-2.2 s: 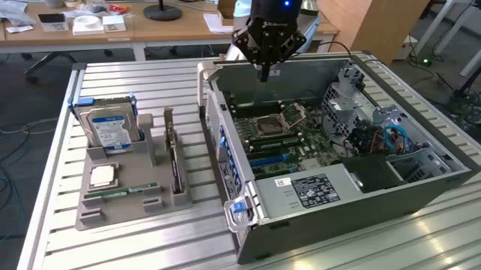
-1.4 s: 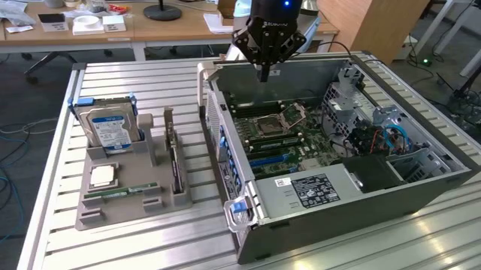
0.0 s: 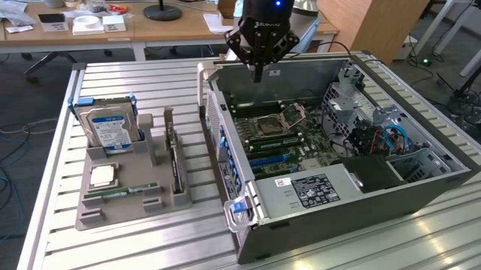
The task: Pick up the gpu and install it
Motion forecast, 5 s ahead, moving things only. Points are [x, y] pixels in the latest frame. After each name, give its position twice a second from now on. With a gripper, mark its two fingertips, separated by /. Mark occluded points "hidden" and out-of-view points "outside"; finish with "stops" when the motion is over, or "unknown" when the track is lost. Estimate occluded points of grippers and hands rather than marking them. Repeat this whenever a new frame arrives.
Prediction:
gripper: [255, 80]/[255, 80] [250, 80]/[250, 80] [244, 81]/[244, 81] [239, 81]/[239, 81] [234, 82]/[233, 82] [228, 82]/[228, 83] [222, 83]/[222, 83] [216, 84]/[216, 84] [211, 84]/[211, 84] [209, 84]/[208, 84] [206, 85]/[206, 85]

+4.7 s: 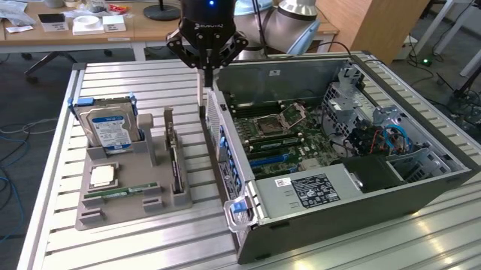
gripper: [208, 84]/[207, 84] [205, 85]/[205, 85] [202, 85]/[201, 85] [200, 85]/[199, 85] [199, 85]/[199, 85] [199, 85]/[199, 85] [197, 85]/[197, 85] [194, 86]/[193, 86] [190, 86]/[190, 86] stops

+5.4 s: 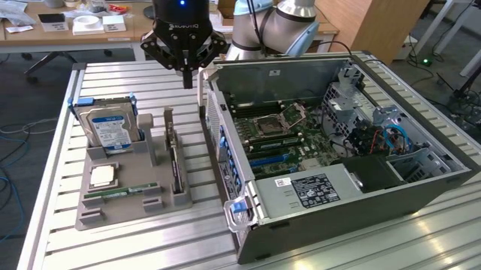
gripper: [188, 86]/[187, 86] [187, 86]/[186, 86] [182, 87]/[182, 87] [175, 87]/[175, 87] [167, 88]/[167, 88] [164, 89]/[164, 89] [162, 89]/[161, 89] [160, 90]/[160, 90] [161, 93]/[160, 93] [161, 97]/[161, 97] [161, 102]/[161, 102]

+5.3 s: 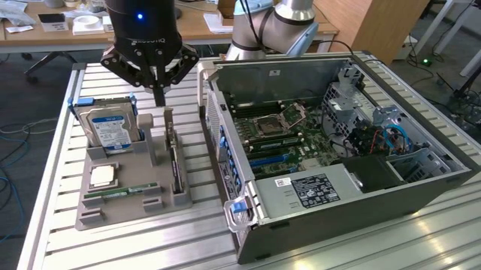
gripper: [161, 103]/[161, 103] [159, 104]/[158, 104] [158, 105]/[157, 105] [158, 105]/[157, 105] [158, 105]/[157, 105] [158, 105]/[157, 105] [160, 105]/[155, 105] [166, 104]/[149, 106] [166, 106]/[149, 107] [167, 110]/[150, 111] [167, 114]/[151, 115]

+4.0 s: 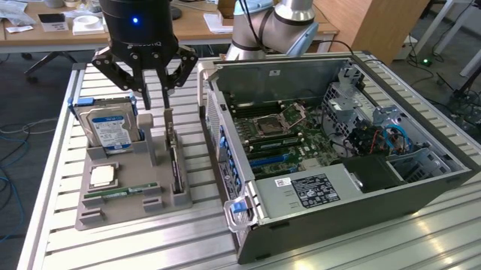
gripper: [166, 106]/[149, 107] [167, 110]/[150, 111] [167, 114]/[151, 115] [168, 118]/[152, 119] [168, 121]/[152, 123] [169, 125]/[153, 126] [169, 128]/[154, 129] [169, 130]/[154, 132] [170, 131]/[155, 132] [170, 131]/[155, 132] [174, 130]/[151, 132]

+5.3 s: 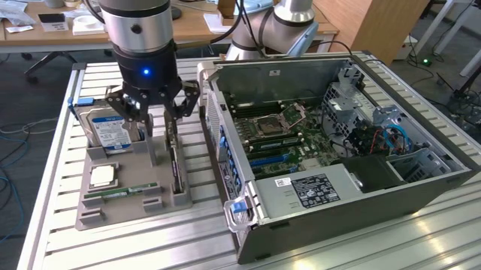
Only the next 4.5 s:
gripper: [174, 131]/[152, 133] [174, 135]/[152, 137] [176, 136]/[154, 138] [177, 137]/[156, 139] [178, 140]/[157, 143] [179, 143]/[158, 145] [180, 145]/[159, 147] [181, 147]/[160, 149] [182, 150]/[161, 152] [182, 153]/[162, 155]

